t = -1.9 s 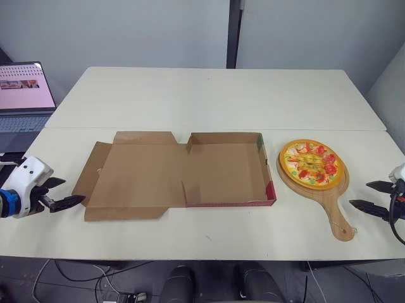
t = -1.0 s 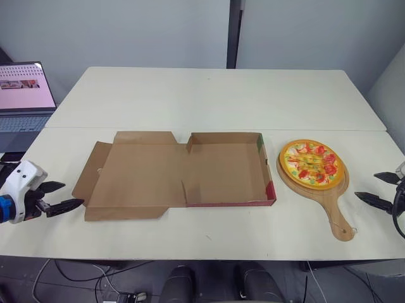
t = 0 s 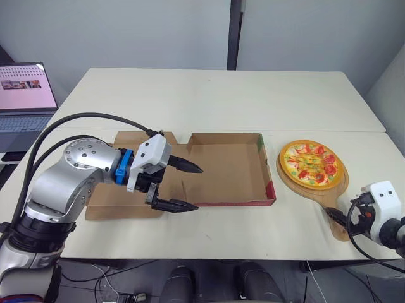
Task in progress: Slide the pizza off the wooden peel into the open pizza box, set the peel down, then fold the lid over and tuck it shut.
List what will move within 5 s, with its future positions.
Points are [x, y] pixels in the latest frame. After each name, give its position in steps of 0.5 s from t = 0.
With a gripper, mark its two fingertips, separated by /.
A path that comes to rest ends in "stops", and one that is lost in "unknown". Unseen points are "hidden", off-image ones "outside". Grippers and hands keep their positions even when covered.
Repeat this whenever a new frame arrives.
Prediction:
toy pizza: [311, 164] [309, 165] [304, 159] [299, 137] [286, 131] [259, 149] [232, 166] [225, 172] stops
wooden pizza peel: [316, 179] [314, 179] [309, 174] [307, 150] [300, 135] [287, 133] [275, 132] [303, 139] [325, 163] [327, 174] [328, 176]
left gripper: [199, 208]/[203, 171] [200, 206]/[202, 170] [199, 203]/[202, 167] [189, 189]/[185, 156] [182, 181]/[175, 149] [183, 182]/[176, 151] [183, 183]/[176, 152] [195, 179]/[188, 146] [210, 174]/[203, 141] [214, 172]/[207, 139] [171, 157]/[153, 144]
right gripper: [325, 208]/[351, 201] [318, 206]/[340, 198] [321, 201]/[333, 196] [327, 179]/[338, 172] [326, 164]/[336, 155] [315, 159]/[323, 148] [304, 153]/[311, 141] [328, 164]/[337, 156] [343, 194]/[355, 187] [341, 212]/[360, 206] [290, 177]/[305, 156]

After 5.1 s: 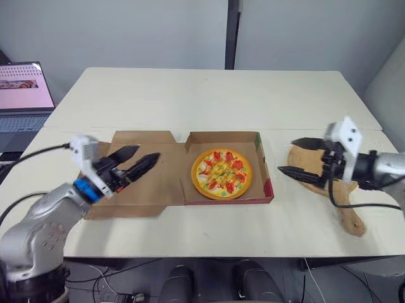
cardboard pizza box: [176, 174] [176, 174] [176, 174] [176, 174] [176, 174] [176, 167] [176, 154] [180, 142] [184, 142] stops
left gripper: [160, 153]/[140, 145] [104, 198]/[103, 203] [104, 198]/[103, 206] [103, 198]/[103, 210] [103, 201]/[104, 208] [106, 195]/[107, 198] [111, 169]/[112, 172] [120, 144]/[120, 147] [127, 152]/[126, 155] [129, 152]/[128, 155] [131, 150]/[130, 153]
right gripper: [277, 168]/[291, 142] [239, 182]/[239, 149] [236, 182]/[235, 149] [233, 183]/[231, 149] [230, 184]/[228, 149] [230, 185]/[227, 151] [228, 177]/[230, 144] [231, 156]/[237, 130] [244, 133]/[250, 120] [258, 133]/[258, 125] [262, 136]/[261, 132]

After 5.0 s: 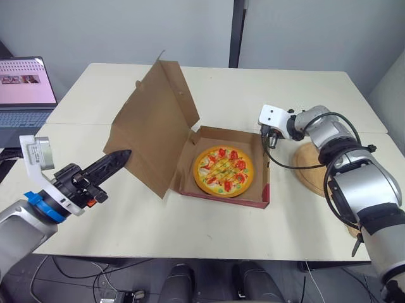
toy pizza: [223, 171] [219, 175] [210, 182] [206, 185] [206, 186] [199, 189] [194, 190] [192, 191] [192, 191] [192, 191] [199, 185]
cardboard pizza box: [186, 143] [183, 144] [184, 148] [185, 149] [186, 150] [188, 155] [188, 158] [187, 159] [187, 158] [187, 157] [198, 148]
left gripper: [131, 150]/[130, 153] [121, 141]/[121, 143] [121, 136]/[120, 138] [122, 133]/[121, 134] [124, 130]/[123, 132] [127, 130]/[125, 131] [128, 128]/[126, 130] [128, 126]/[127, 127] [128, 124]/[127, 125] [127, 124]/[126, 126] [147, 105]/[146, 106]
right gripper: [262, 136]/[261, 132] [264, 143]/[265, 140] [265, 161]/[265, 159] [266, 170]/[267, 168] [269, 173]/[269, 171] [262, 188]/[263, 185] [259, 169]/[261, 161] [245, 143]/[251, 133] [222, 122]/[234, 111] [218, 109]/[222, 107] [239, 101]/[242, 100]

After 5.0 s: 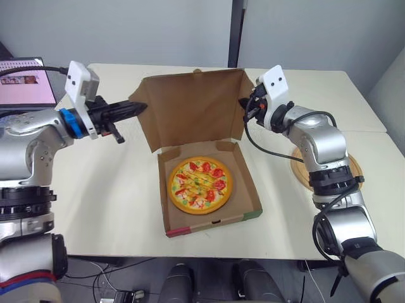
toy pizza: [199, 185] [221, 179] [224, 179] [225, 179] [223, 179] [216, 178] [208, 176] stops
cardboard pizza box: [198, 148] [225, 145] [229, 147] [231, 148] [231, 148] [226, 150] [220, 156] [220, 154] [220, 153] [217, 156] [212, 162]
left gripper: [147, 105]/[146, 106] [180, 105]/[178, 105] [184, 107]/[183, 107] [186, 109]/[184, 109] [185, 110]/[183, 110] [181, 110]/[179, 110] [177, 113]/[175, 113] [177, 112]/[176, 112] [178, 110]/[176, 110] [176, 114]/[174, 113] [172, 122]/[170, 120]
right gripper: [239, 101]/[242, 100] [262, 98]/[265, 96] [260, 105]/[265, 102] [275, 133]/[285, 126] [287, 172]/[290, 169] [268, 191]/[270, 189] [259, 188]/[261, 186] [263, 162]/[266, 160] [267, 136]/[271, 135] [266, 130]/[270, 129] [260, 138]/[263, 136]

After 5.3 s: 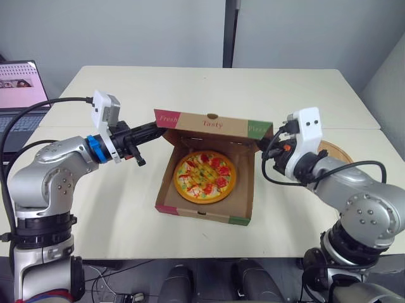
cardboard pizza box: [209, 166] [206, 179] [205, 181] [208, 183] [211, 184] stops
left gripper: [170, 126]/[168, 124] [162, 150]/[160, 148] [161, 169]/[159, 167] [162, 171]/[160, 169] [163, 174]/[161, 172] [164, 183]/[161, 177] [147, 174]/[138, 163] [172, 166]/[167, 160] [197, 171]/[196, 168] [198, 174]/[197, 172] [200, 178]/[199, 175]
right gripper: [256, 143]/[259, 141] [254, 169]/[257, 166] [252, 199]/[258, 175] [256, 185]/[261, 169] [260, 172]/[263, 163] [260, 164]/[262, 162] [252, 177]/[253, 175] [261, 175]/[262, 173] [267, 187]/[268, 185] [265, 203]/[266, 201] [267, 205]/[269, 201]

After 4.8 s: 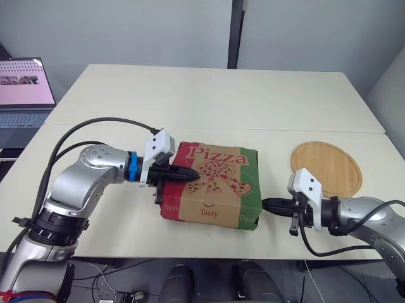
left gripper: [201, 177]/[199, 174] [200, 180]/[199, 177] [200, 179]/[199, 177] [202, 181]/[201, 178] [199, 188]/[198, 186] [198, 186]/[197, 183] [198, 184]/[196, 181] [197, 182]/[196, 180] [191, 185]/[189, 182] [180, 190]/[179, 187] [174, 193]/[173, 189]
right gripper: [261, 204]/[262, 201] [277, 206]/[279, 201] [253, 222]/[260, 187] [240, 211]/[251, 177] [247, 218]/[259, 187] [265, 212]/[271, 198] [256, 208]/[257, 206] [247, 202]/[248, 200] [239, 197]/[240, 195] [233, 198]/[234, 196] [230, 199]/[231, 197]

